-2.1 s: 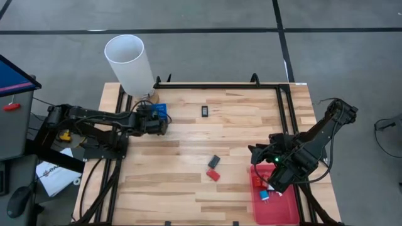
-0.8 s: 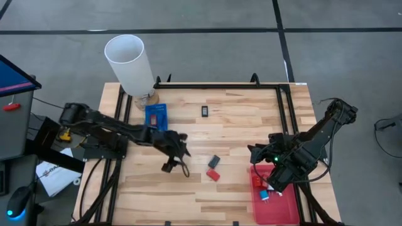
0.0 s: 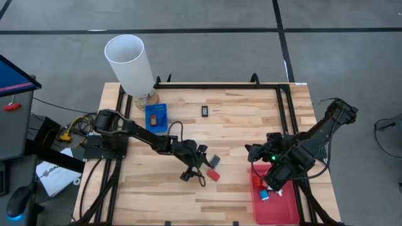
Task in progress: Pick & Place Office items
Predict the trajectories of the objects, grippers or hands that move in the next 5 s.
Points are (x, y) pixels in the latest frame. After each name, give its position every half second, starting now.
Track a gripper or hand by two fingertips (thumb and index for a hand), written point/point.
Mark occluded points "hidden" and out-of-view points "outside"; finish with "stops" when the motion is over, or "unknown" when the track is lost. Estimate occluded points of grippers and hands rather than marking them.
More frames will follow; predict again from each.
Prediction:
red battery: (213, 175) (213, 175) (213, 175) (213, 175) (213, 176) (212, 176) (212, 176) (212, 176) (213, 176) (213, 176) (195, 150)
robot's left gripper: (210, 168)/(204, 178) (211, 171)/(205, 181) (213, 171)/(207, 180) (215, 172)/(210, 181) (213, 174)/(208, 182) (209, 172)/(205, 180) (210, 166)/(205, 175) (211, 173)/(206, 182) (214, 173)/(210, 182) (214, 175)/(211, 180) (218, 150)/(218, 156)

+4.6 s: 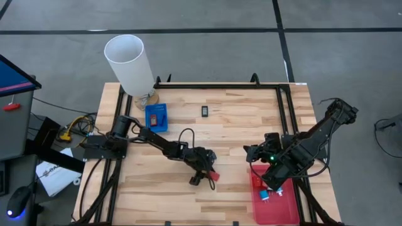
red battery: (214, 176) (191, 143) (172, 117) hidden hidden hidden (158, 118) stops
robot's left gripper: (214, 175)/(212, 180) (212, 137)/(213, 143) (167, 118)/(172, 120) (154, 118)/(159, 117) (152, 116)/(158, 116) (155, 116)/(162, 117) (179, 133)/(181, 140) (193, 150)/(193, 161) (202, 150)/(205, 160) (202, 152)/(206, 163) (207, 155)/(212, 165)

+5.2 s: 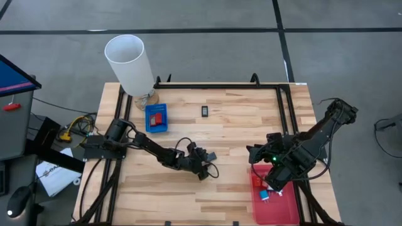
robot's left gripper: (206, 155)/(210, 163) (204, 150)/(207, 155) (171, 123)/(176, 126) (149, 125)/(154, 124) (150, 124)/(156, 124) (152, 124)/(160, 125) (168, 124)/(173, 127) (163, 118)/(168, 122) (160, 115)/(164, 119) stops
robot's right gripper: (247, 147)/(254, 145) (247, 146)/(254, 145) (247, 144)/(254, 142) (247, 143)/(254, 142) (247, 142)/(254, 141) (246, 141)/(253, 140) (229, 131)/(237, 130) (210, 113)/(220, 111) (198, 115)/(208, 113) (202, 116)/(211, 114) (202, 113)/(212, 112)

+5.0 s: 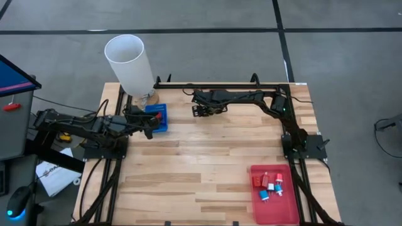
black battery with label: (205, 111) (205, 111) hidden hidden (189, 151) (183, 155) (183, 155) (181, 154) (176, 152) (168, 148) (158, 139)
robot's left gripper: (159, 113)/(163, 117) (159, 113)/(163, 117) (159, 113)/(163, 117) (163, 124)/(165, 131) (173, 136)/(173, 147) (184, 148)/(181, 162) (183, 150)/(182, 158) (183, 152)/(182, 157) (179, 151)/(179, 154) (167, 149)/(167, 151) (153, 138)/(154, 140)
robot's right gripper: (202, 113)/(212, 112) (203, 114)/(212, 113) (205, 116)/(209, 116) (199, 132)/(203, 130) (192, 153)/(196, 151) (187, 160)/(190, 158) (185, 158)/(189, 157) (184, 159)/(188, 157) (178, 157)/(184, 154) (181, 149)/(187, 145) (197, 150)/(204, 145)

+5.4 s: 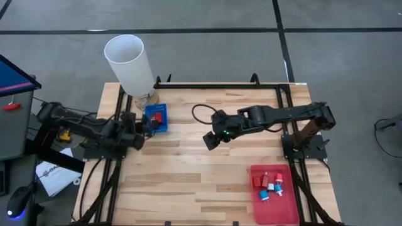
black battery with label: (149, 131) (155, 116) hidden hidden (153, 117) stops
robot's left gripper: (144, 123)/(146, 123) (152, 115)/(153, 115) (155, 118)/(156, 118) (152, 114)/(157, 115) (151, 111)/(152, 116) (139, 109)/(138, 115) (154, 123)/(153, 127) (157, 134)/(157, 137) (161, 137)/(161, 137) (164, 142)/(163, 142) (164, 140)/(164, 140)
robot's right gripper: (205, 142)/(214, 137) (207, 147)/(216, 141) (209, 149)/(218, 145) (212, 148)/(221, 144) (219, 139)/(228, 135) (223, 123)/(231, 122) (218, 119)/(225, 117) (217, 120)/(225, 117) (217, 120)/(224, 116) (197, 134)/(203, 124) (187, 148)/(186, 135)

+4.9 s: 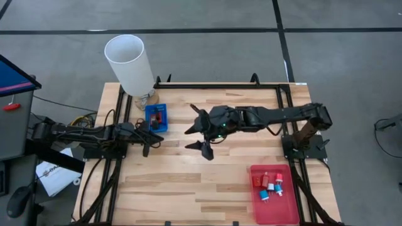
gloved hand: outside outside outside outside outside outside outside outside (2, 192)/(14, 183) (4, 194)/(16, 185) (7, 198)/(19, 190)
robot's right gripper: (185, 147)/(185, 135) (210, 146)/(207, 133) (238, 130)/(239, 121) (252, 143)/(249, 133) (253, 141)/(251, 131) stops

